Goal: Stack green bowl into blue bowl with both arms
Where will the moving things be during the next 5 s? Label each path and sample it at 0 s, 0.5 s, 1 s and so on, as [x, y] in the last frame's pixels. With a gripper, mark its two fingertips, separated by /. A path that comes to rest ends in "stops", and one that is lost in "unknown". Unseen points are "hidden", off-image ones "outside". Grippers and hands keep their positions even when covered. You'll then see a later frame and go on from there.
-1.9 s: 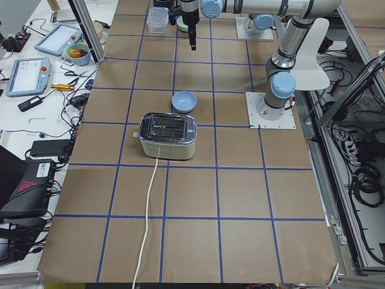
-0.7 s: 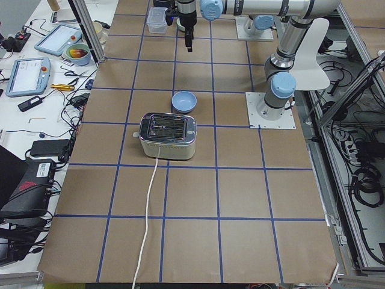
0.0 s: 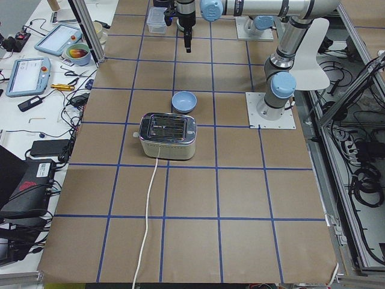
blue bowl: [184, 102] [184, 102] [184, 102] [184, 102] [184, 102] [184, 102] [185, 102] [185, 102] [185, 96] [182, 77] [178, 57]
robot's left gripper: [189, 53]/[190, 41] [189, 54]/[190, 42] [182, 72]/[182, 59] [180, 95]/[179, 82] [181, 106]/[180, 93] [184, 113]/[184, 100] [187, 116]/[187, 106] [186, 113]/[186, 111] [179, 105]/[179, 104] [173, 77]/[173, 76] [177, 62]/[177, 61]

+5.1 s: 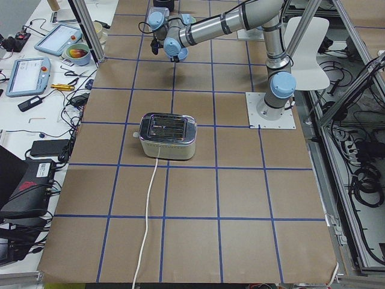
green bowl: [186, 23] hidden hidden hidden hidden hidden hidden hidden hidden hidden [177, 36]
robot's left gripper: [178, 62]/[178, 61] [180, 63]/[180, 63] [175, 66]/[176, 58] [167, 62]/[169, 51] [164, 62]/[166, 50] [166, 63]/[169, 51] [167, 63]/[169, 52] [167, 64]/[170, 52] stops
robot's right gripper: outside outside outside [186, 5]/outside [181, 17]/[183, 8] [180, 27]/[183, 18] [184, 32]/[187, 23] [186, 28]/[187, 26] [182, 22]/[183, 21] [175, 15]/[175, 15] [174, 35]/[174, 35]

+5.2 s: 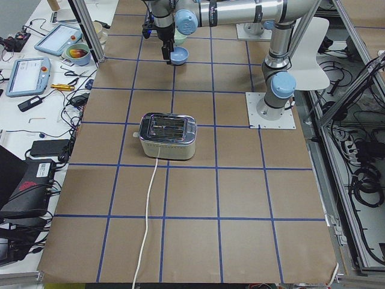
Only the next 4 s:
green bowl: [177, 36] [178, 42] [178, 48] [179, 53] stops
robot's left gripper: [170, 64]/[172, 53] [170, 64]/[172, 53] [170, 64]/[173, 53] [170, 64]/[172, 52] [172, 60]/[173, 49] [178, 51]/[180, 41] [181, 52]/[185, 41] [184, 51]/[187, 39] [186, 49]/[188, 38]
robot's right gripper: [174, 42]/[174, 42] [179, 52]/[179, 51] [179, 55]/[181, 52] [175, 48]/[179, 39] [171, 15]/[174, 5] outside outside outside outside

